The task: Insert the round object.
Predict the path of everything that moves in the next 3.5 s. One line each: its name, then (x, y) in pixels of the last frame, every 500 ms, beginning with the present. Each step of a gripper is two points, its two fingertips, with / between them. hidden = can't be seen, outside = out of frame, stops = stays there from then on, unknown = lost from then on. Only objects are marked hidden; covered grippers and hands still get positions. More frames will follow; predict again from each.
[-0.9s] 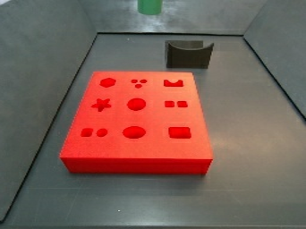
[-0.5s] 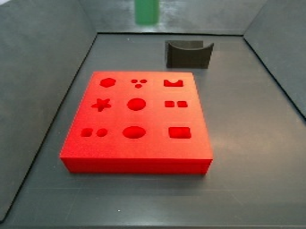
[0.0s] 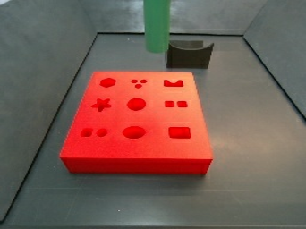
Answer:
green cylinder peg: (157, 17) (151, 45) (143, 67) (138, 80) (136, 81) (135, 84) (134, 89) (136, 100)
robot gripper: outside (136, 39)/(165, 42) (129, 61)/(155, 65) (125, 75)/(149, 79) (124, 76)/(148, 81) (122, 78)/(146, 83) (123, 84)/(145, 90) (126, 95)/(146, 101)

